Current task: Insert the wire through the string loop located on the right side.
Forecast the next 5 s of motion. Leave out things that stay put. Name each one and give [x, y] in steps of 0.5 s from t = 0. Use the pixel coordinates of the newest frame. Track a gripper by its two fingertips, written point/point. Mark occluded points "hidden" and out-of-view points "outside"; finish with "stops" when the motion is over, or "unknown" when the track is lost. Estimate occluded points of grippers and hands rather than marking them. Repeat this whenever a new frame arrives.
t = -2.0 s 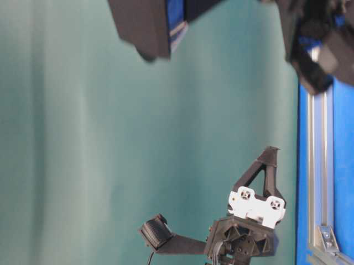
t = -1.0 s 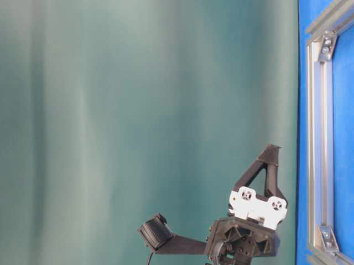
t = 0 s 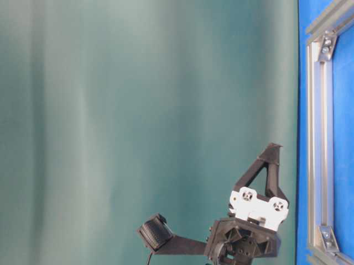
left gripper: [281, 146]/[279, 145] [281, 146]/[279, 145] [281, 146]/[279, 145] [282, 146]/[279, 144] [282, 145]/[279, 144] [282, 145]/[280, 143] [285, 143]/[282, 142] [317, 132]/[313, 131] outside [314, 32]/[310, 30] outside

